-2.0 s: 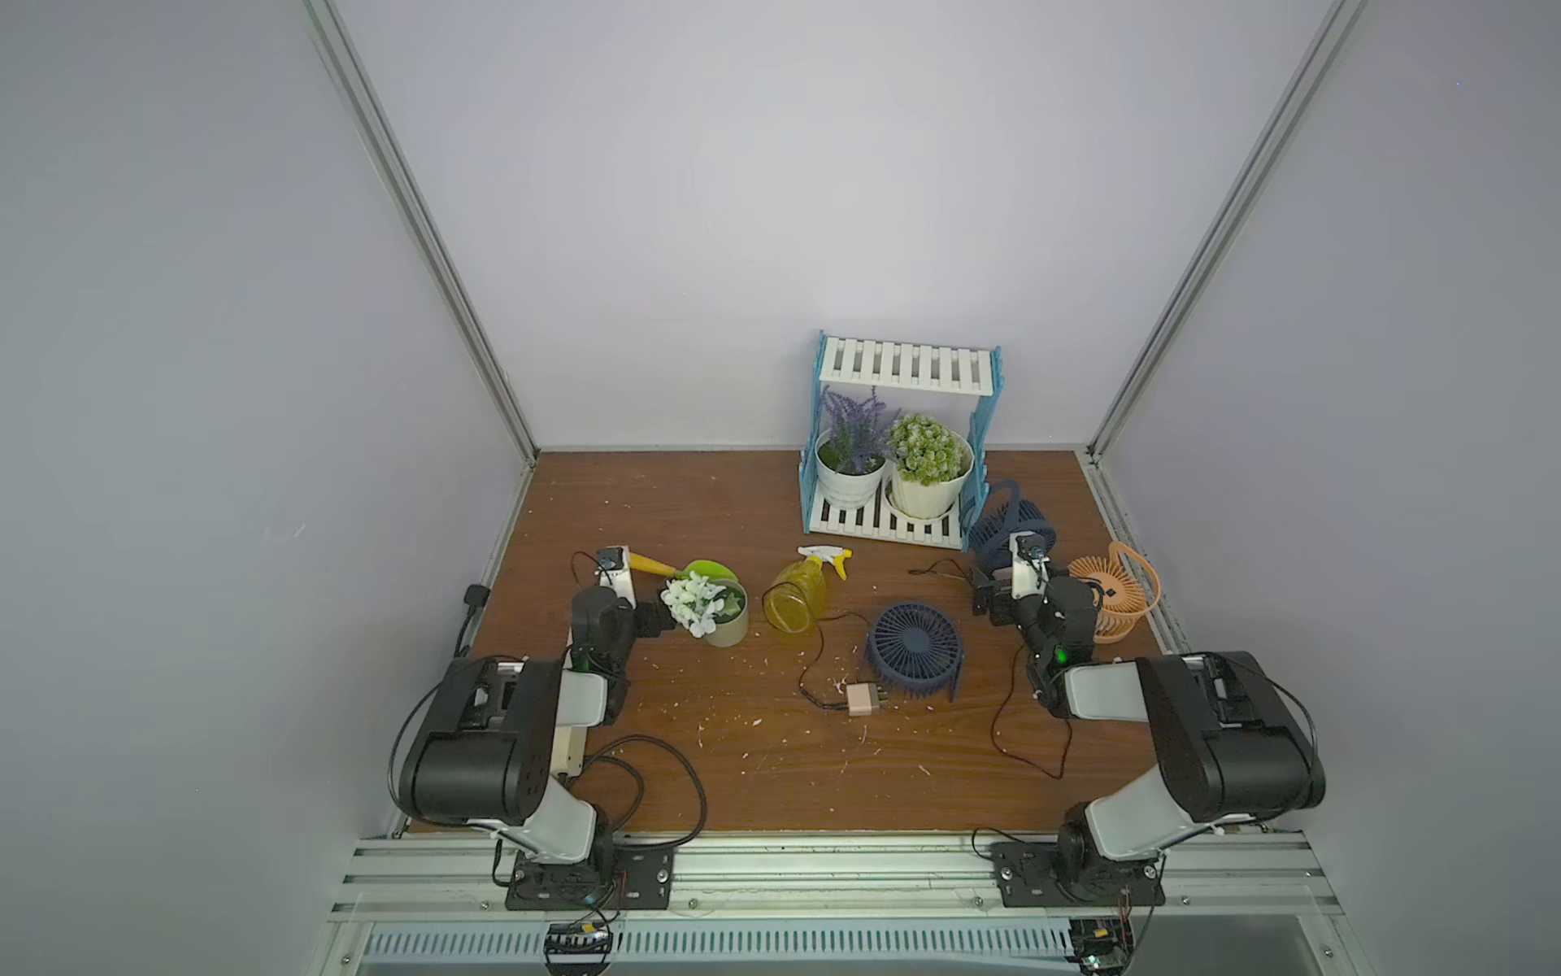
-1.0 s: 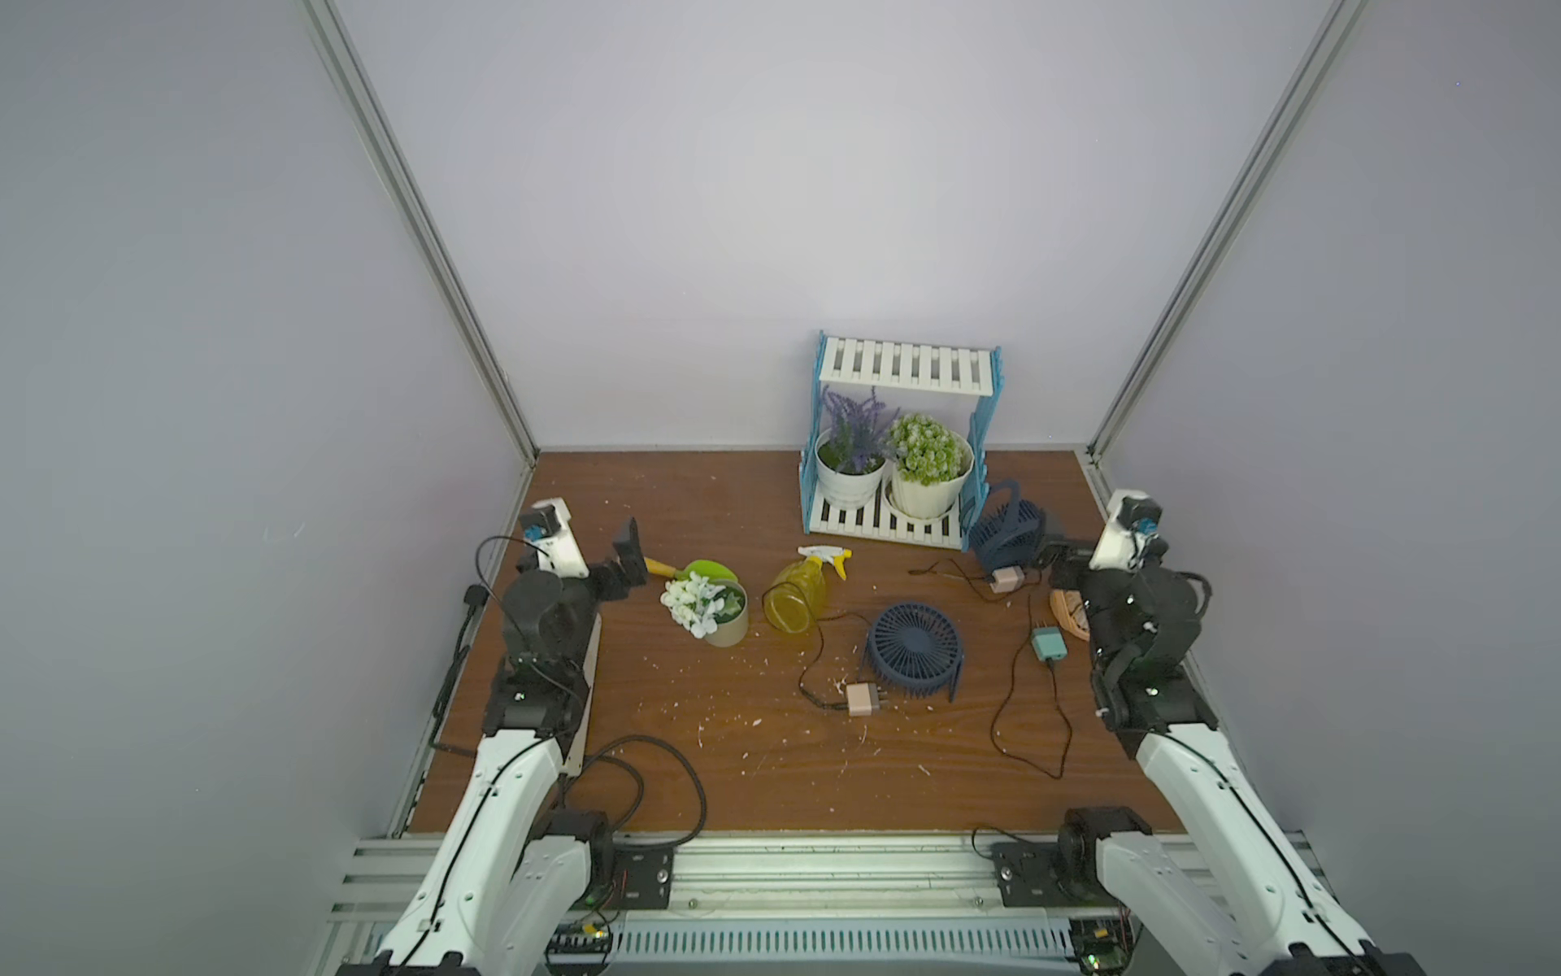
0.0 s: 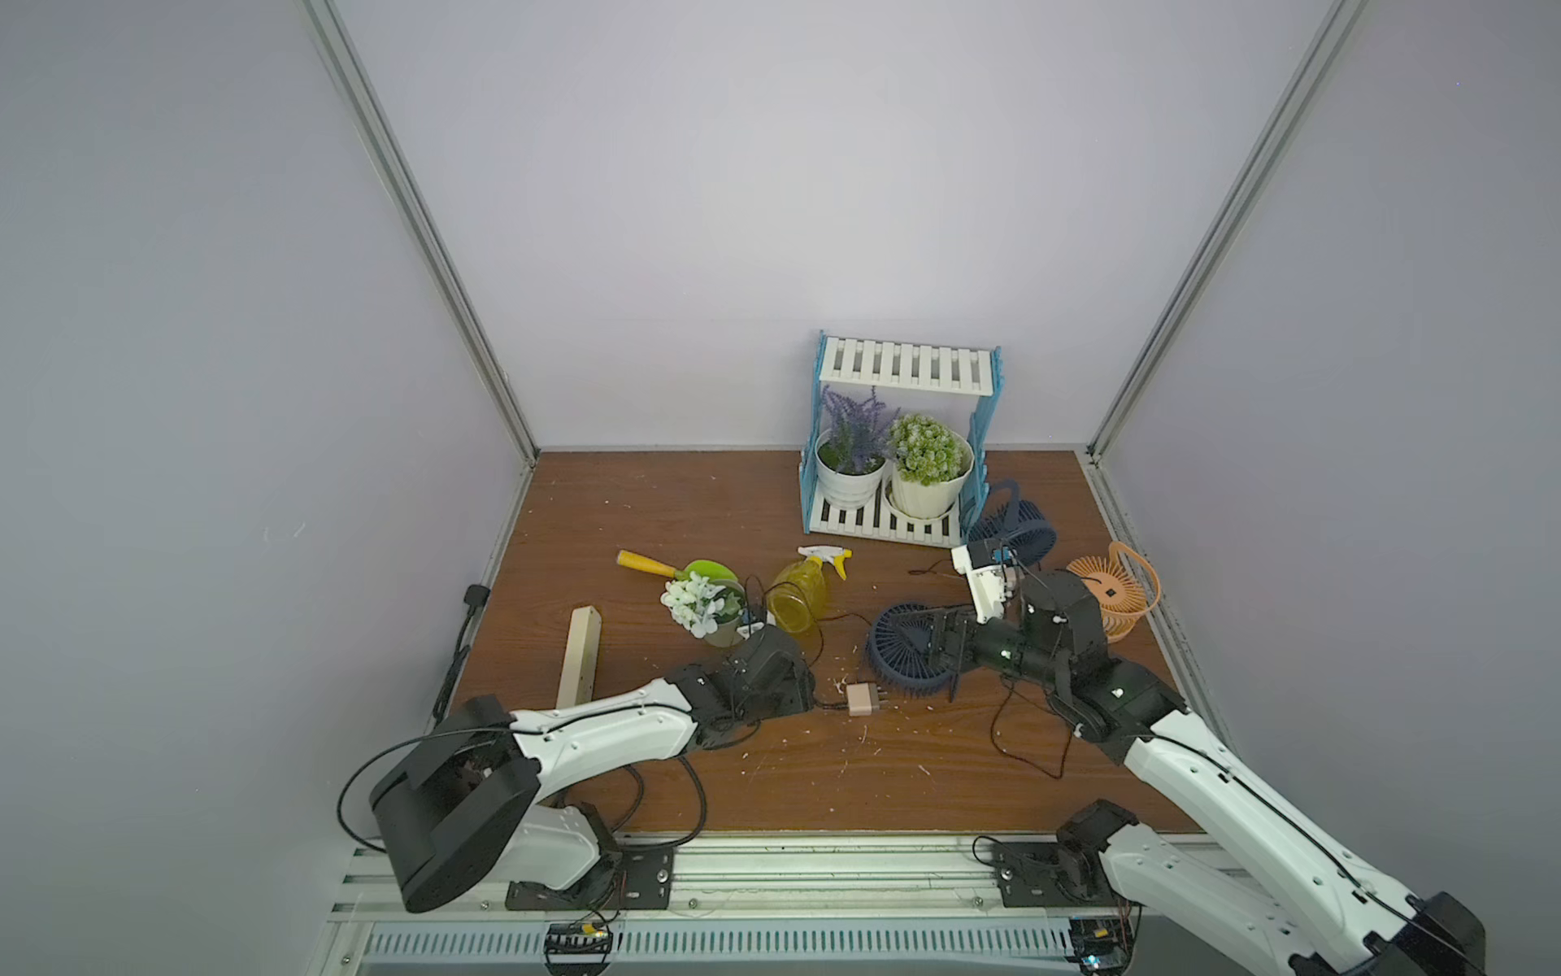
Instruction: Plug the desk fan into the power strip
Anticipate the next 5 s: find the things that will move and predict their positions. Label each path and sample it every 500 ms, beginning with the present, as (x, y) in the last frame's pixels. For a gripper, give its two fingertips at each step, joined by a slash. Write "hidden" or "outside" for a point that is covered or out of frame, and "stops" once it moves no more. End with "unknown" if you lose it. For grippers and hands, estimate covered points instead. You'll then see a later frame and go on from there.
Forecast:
pink plug adapter: (861, 698) (861, 698) (844, 715) (815, 647) (814, 680) (798, 675) (808, 657) (818, 601) (814, 591) (811, 601) hidden
left gripper: (822, 708)/(812, 688) (822, 708)/(817, 698) (818, 699)/(815, 691) (808, 620)/(810, 612) (811, 651)/(816, 644) (798, 650)/(803, 641) (800, 663)/(815, 629) (798, 672)/(821, 633) (802, 659)/(826, 620) stops
right gripper: (915, 649)/(905, 615) (905, 656)/(895, 622) (905, 650)/(895, 616) (882, 636)/(874, 603) (832, 698)/(844, 643) (796, 696)/(815, 656) (803, 669)/(815, 646) (815, 613)/(826, 599) (809, 602)/(821, 590) (804, 611)/(816, 599) (808, 634)/(817, 614)

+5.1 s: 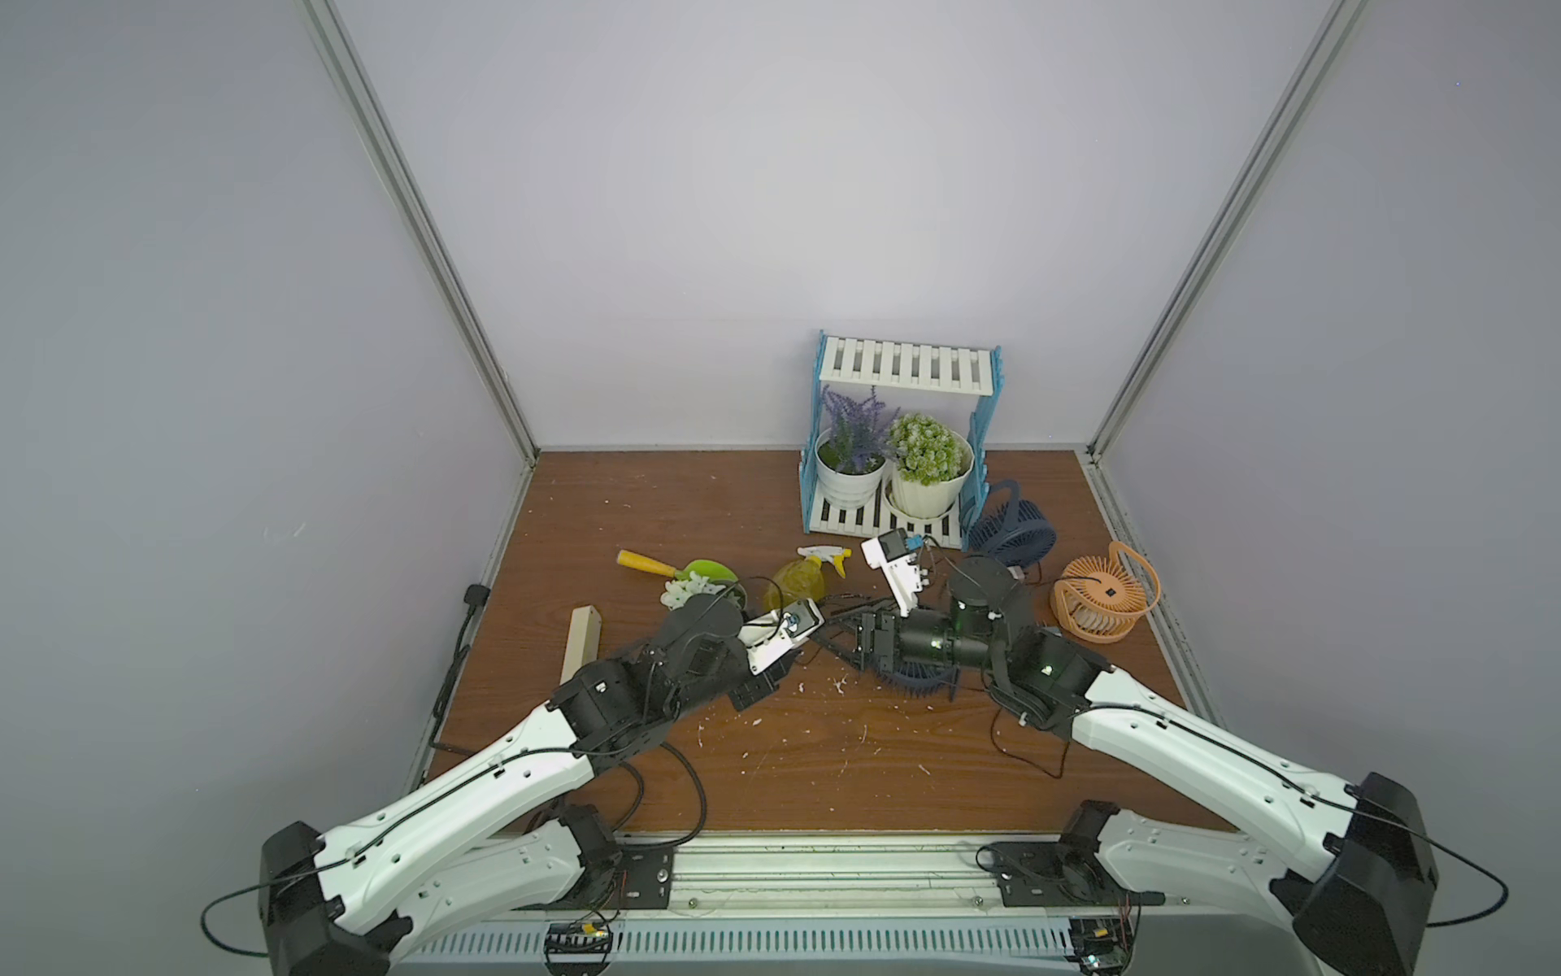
pink plug adapter: hidden hidden hidden (805, 642) (843, 619) (871, 616) (875, 618) (881, 618) (899, 605) (929, 590) (941, 590)
cream power strip with red sockets: (576, 691) (576, 691) (576, 691) (576, 691) (576, 691) (576, 691) (578, 690) (581, 677) (636, 641) (732, 635) (756, 690)
left gripper: (803, 651)/(817, 627) (807, 654)/(820, 634) (805, 665)/(818, 639) (801, 684)/(814, 650) (699, 653)/(702, 611) (614, 644)/(591, 621) (599, 662)/(570, 666) (597, 655)/(569, 658) (665, 630)/(636, 625) (774, 637)/(749, 621) (798, 686)/(776, 666)
right gripper: (810, 639)/(817, 617) (810, 651)/(815, 625) (808, 647)/(814, 625) (804, 643)/(813, 627) (843, 621)/(850, 609) (868, 617)/(876, 606) (872, 619)/(879, 610) (879, 620)/(886, 610) (896, 609)/(902, 598) (927, 595)/(930, 583) (938, 595)/(941, 583)

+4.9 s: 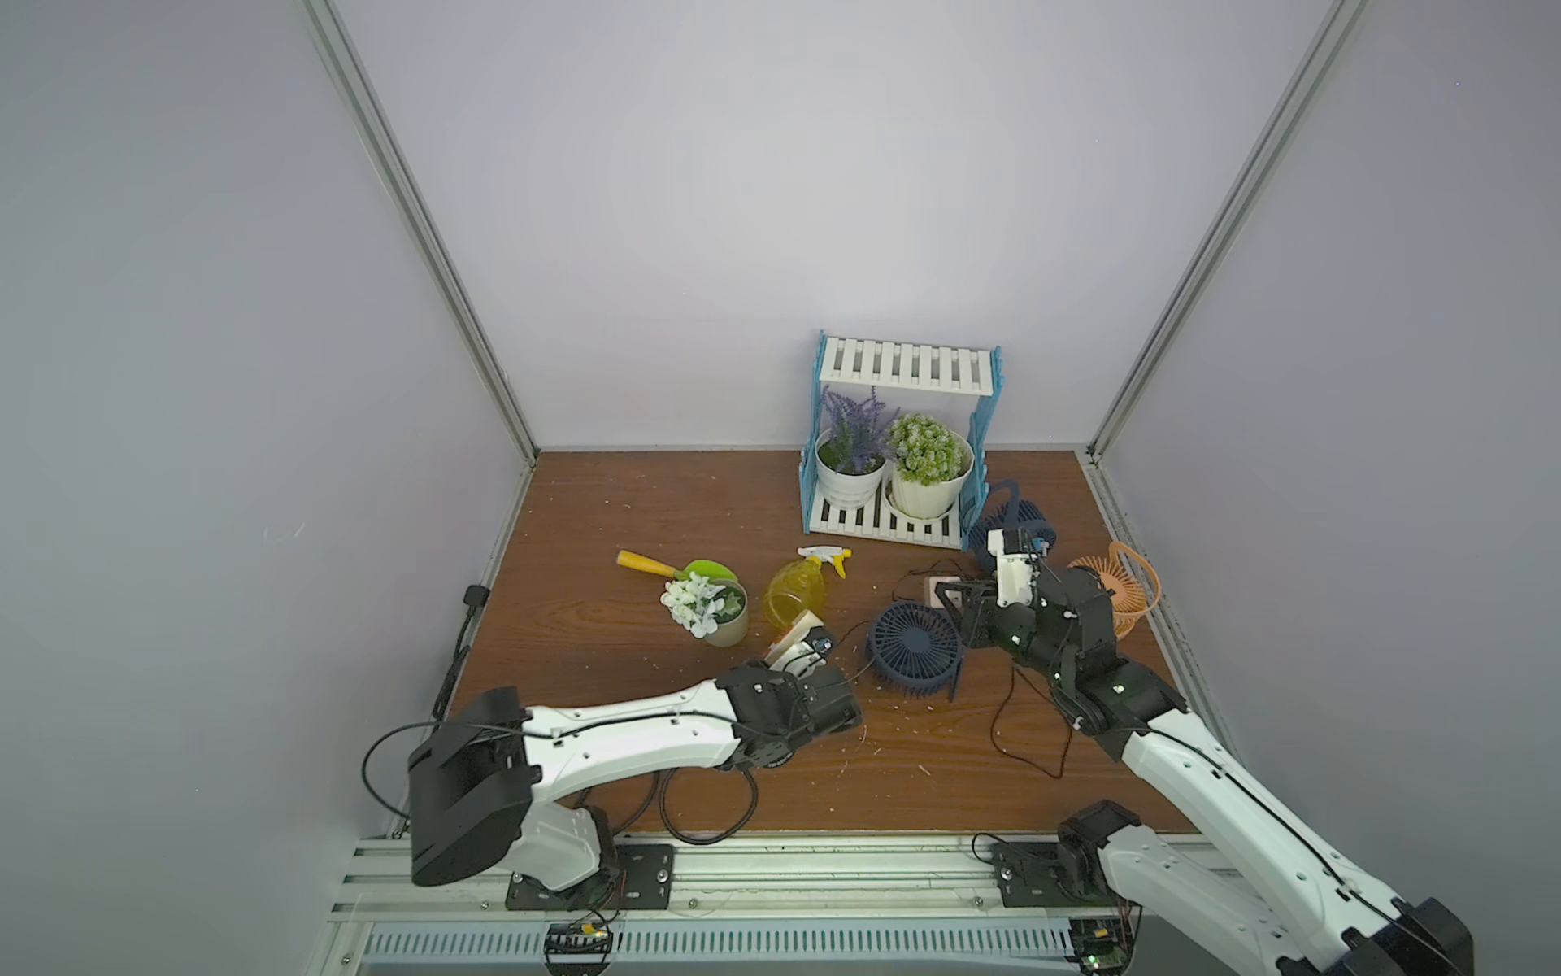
pink plug adapter: (941, 590) (938, 591) (931, 594) (881, 622) (863, 646) (851, 639) hidden hidden hidden hidden hidden
cream power strip with red sockets: (756, 681) (757, 712) (766, 726) (768, 730) (766, 723) (762, 710) (770, 713) (783, 717) stops
left gripper: (798, 678)/(776, 659) (798, 709)/(778, 685) (805, 752)/(780, 701) (791, 753)/(788, 703) (778, 753)/(776, 712) (780, 736)/(746, 723) (790, 746)/(760, 728) (786, 740)/(775, 713) stops
right gripper: (939, 595)/(941, 583) (936, 596)/(941, 584) (929, 599)/(934, 587) (879, 625)/(885, 615) (858, 648)/(868, 636) (842, 644)/(851, 631) (814, 656)/(819, 637) (794, 656)/(799, 637) stops

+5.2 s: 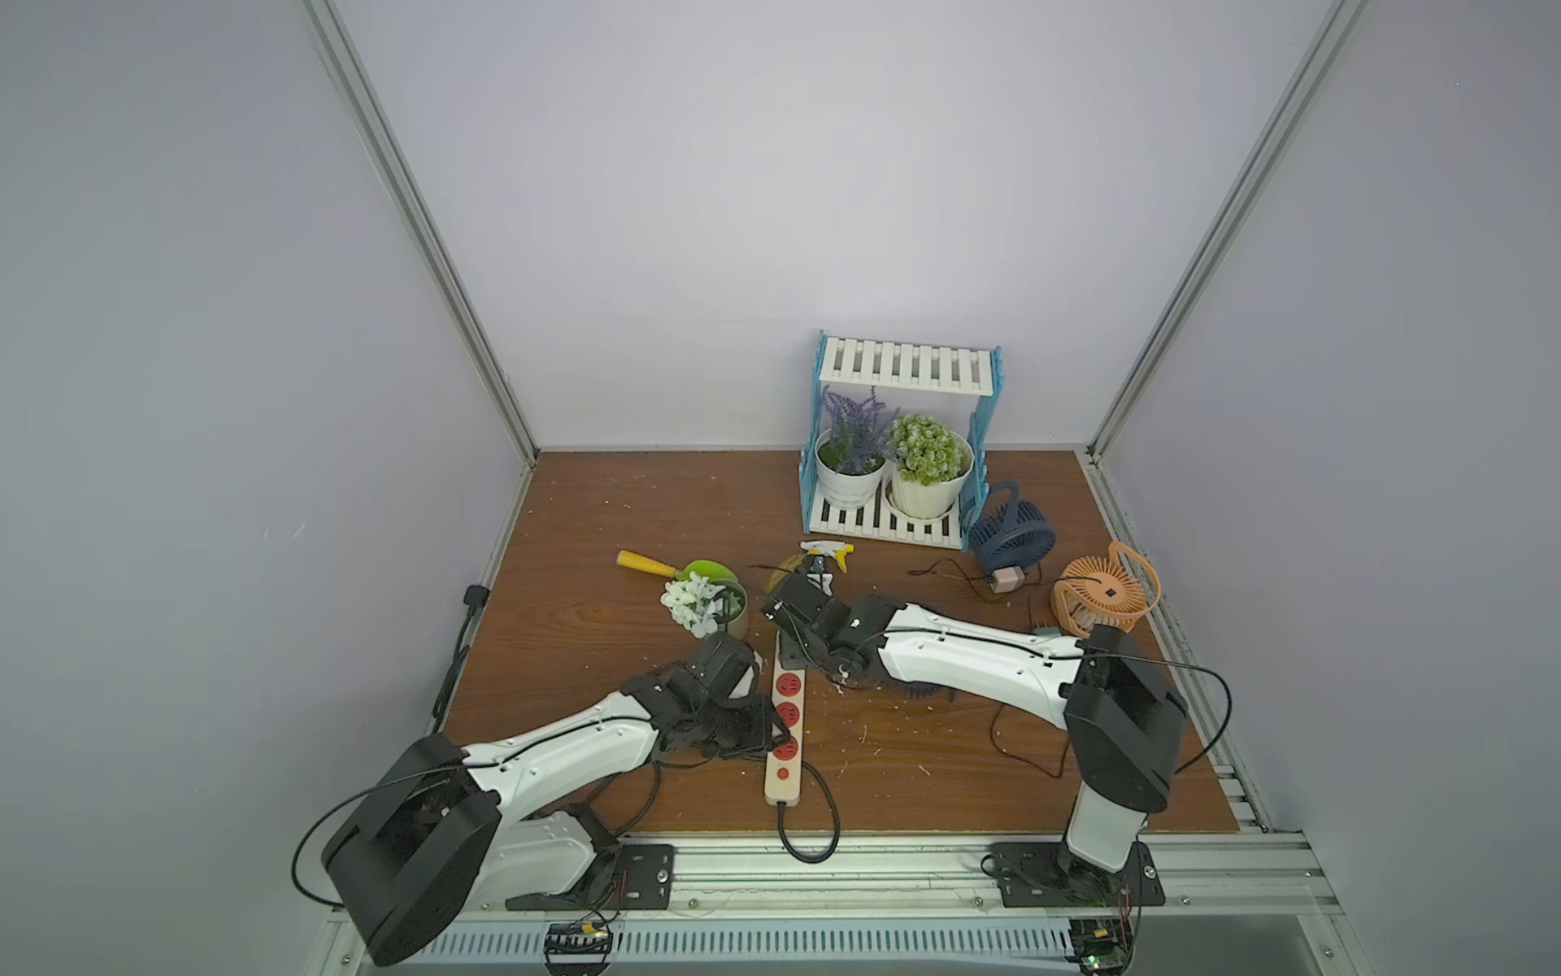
left gripper: (788, 739)/(778, 710) (788, 739)/(778, 710) (788, 739)/(778, 710) (788, 738)/(778, 711) (792, 736)/(781, 712) (799, 734)/(786, 712) (800, 734)/(788, 712) (792, 732)/(783, 710) (780, 698)/(781, 675) (764, 658)/(771, 632) (750, 647)/(760, 620)
right gripper: (783, 659)/(790, 642) (783, 659)/(790, 642) (783, 659)/(790, 642) (782, 660)/(787, 642) (782, 661)/(786, 642) (786, 661)/(789, 642) (788, 662)/(790, 641) (785, 674)/(785, 641) (834, 662)/(831, 617) (904, 618)/(898, 579) (926, 591)/(915, 562)

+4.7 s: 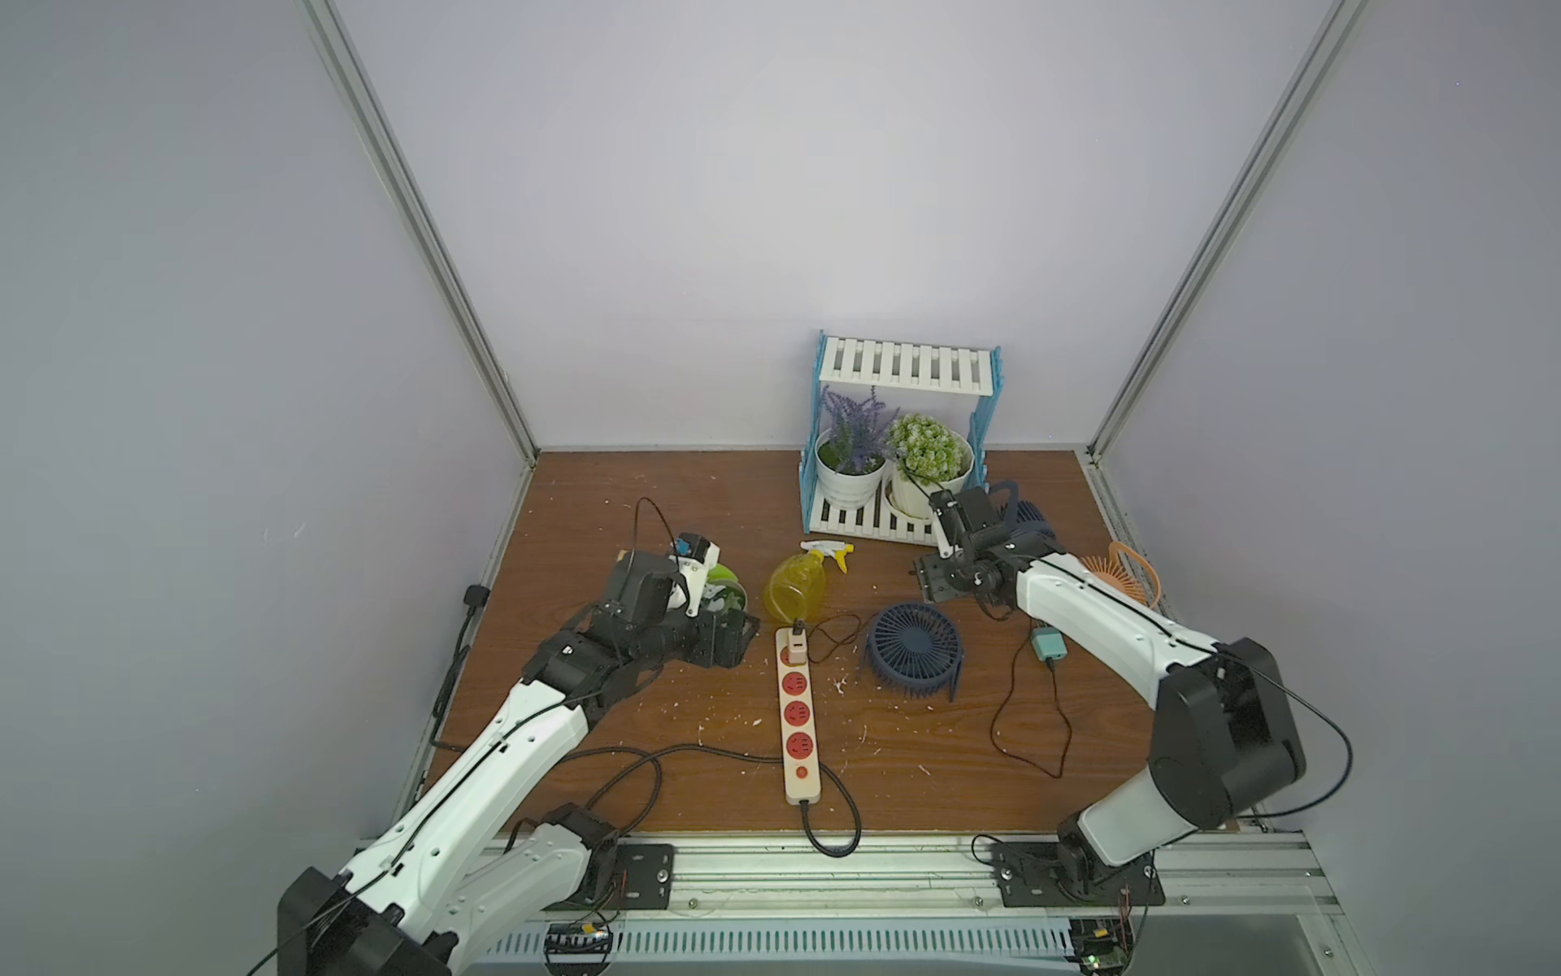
pink plug adapter: hidden (1007, 578) (993, 582) (939, 594) (924, 593) (916, 590) (907, 586) (899, 532) (851, 575) (840, 622) (838, 638)
dark blue desk fan: (1012, 532) (1012, 532) (1007, 536) (990, 552) stops
left gripper: (749, 647)/(758, 620) (751, 647)/(761, 620) (765, 639)/(776, 613) (817, 609)/(834, 587) (871, 562)/(890, 538) (903, 569)/(919, 550) (905, 576)/(915, 561) (900, 512)/(905, 502) (857, 537)/(862, 527) (847, 577)/(852, 567) (845, 590)/(850, 580)
right gripper: (924, 600)/(915, 566) (927, 583)/(915, 559) (944, 571)/(937, 557) (946, 523)/(947, 513) (931, 512)/(936, 502) (927, 508)/(932, 498) (929, 512)/(934, 503) (943, 540)/(940, 517) (895, 588)/(919, 556) (852, 610)/(872, 579) (838, 608)/(854, 586)

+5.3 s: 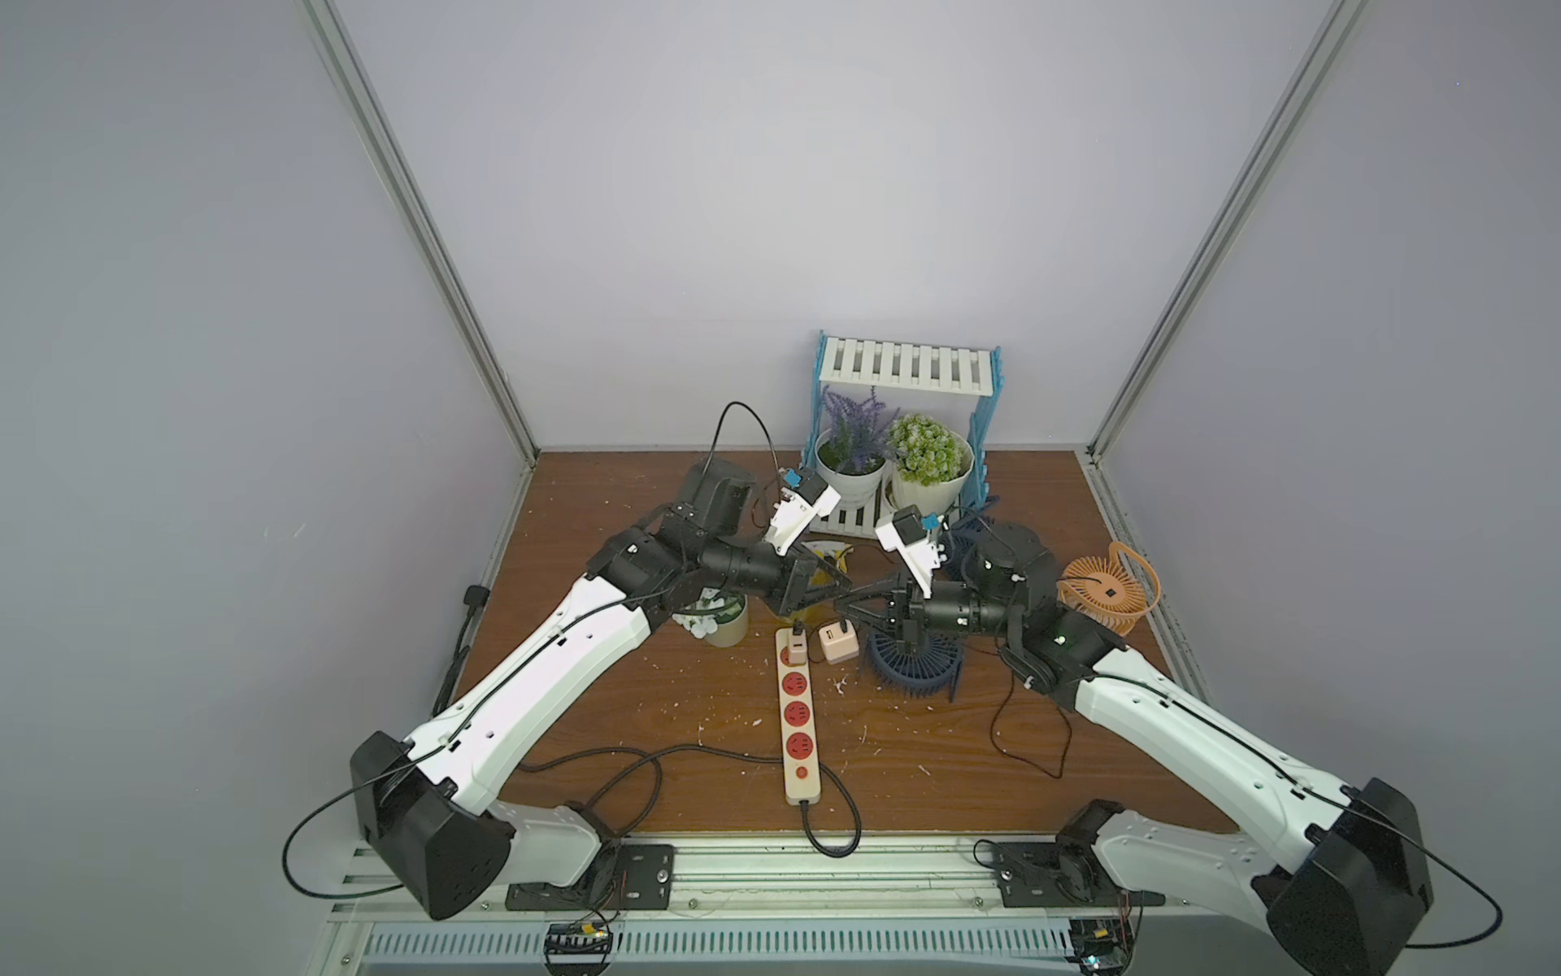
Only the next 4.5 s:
pink plug adapter: (837, 642) (837, 605) (835, 592) (836, 590) (832, 610) (827, 639) (828, 656) (831, 662) (835, 656) (832, 649)
left gripper: (844, 593)/(849, 583) (840, 620)/(850, 603) (839, 625)/(851, 608) (844, 620)/(853, 608) (841, 637)/(844, 625) (837, 666)/(831, 648) (838, 683)/(827, 657) (839, 688)/(827, 662) (813, 698)/(817, 674) (795, 717)/(804, 694)
right gripper: (834, 605)/(849, 588) (840, 574)/(848, 564) (840, 555)/(847, 547) (842, 548)/(850, 541) (850, 593)/(856, 567) (848, 648)/(851, 607) (834, 665)/(833, 630) (830, 669)/(832, 642) (832, 658)/(840, 642) (828, 647)/(839, 635)

